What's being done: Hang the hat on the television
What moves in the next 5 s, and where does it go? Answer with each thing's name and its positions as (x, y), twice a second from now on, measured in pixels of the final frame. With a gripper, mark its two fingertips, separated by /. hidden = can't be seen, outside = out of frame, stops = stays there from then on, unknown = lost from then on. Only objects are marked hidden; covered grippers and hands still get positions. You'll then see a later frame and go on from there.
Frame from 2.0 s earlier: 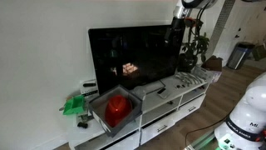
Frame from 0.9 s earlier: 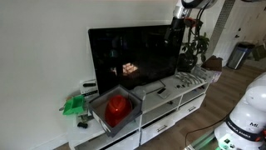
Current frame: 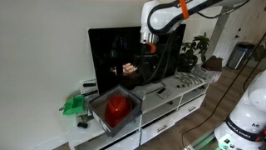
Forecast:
red hat: (118, 110) (118, 110) (118, 110) (118, 110) (118, 110) (118, 110) (118, 110) (119, 110) (119, 109) (119, 103) (119, 98)
gripper: (151, 71)/(138, 73) (143, 80)/(129, 80) (141, 79)/(128, 80) (137, 89)/(125, 88) (134, 96)/(122, 95) (129, 98)/(120, 96) (125, 99)/(121, 99) (125, 100)/(122, 99) (122, 98)/(122, 98) (118, 93)/(118, 93) (120, 83)/(119, 83)

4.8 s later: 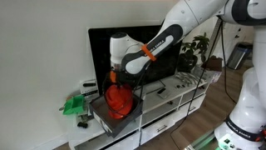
red hat: (119, 100) (118, 94) (116, 88) (113, 80) (105, 62) (97, 45) (93, 32) (95, 36) (97, 42) (97, 45) (95, 45)
gripper: (119, 88)/(118, 88) (118, 75)/(117, 75) (114, 71)/(113, 71) (112, 69)/(111, 69) (101, 51)/(100, 51) (93, 29)/(91, 29) (93, 18)/(92, 18) (96, 23)/(95, 23) (96, 30)/(95, 30) (97, 34)/(96, 34) (99, 35)/(91, 34)

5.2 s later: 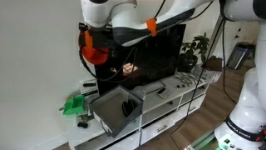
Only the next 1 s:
gripper: (100, 36)/(89, 33) (98, 43)/(80, 40) (101, 55)/(82, 55)

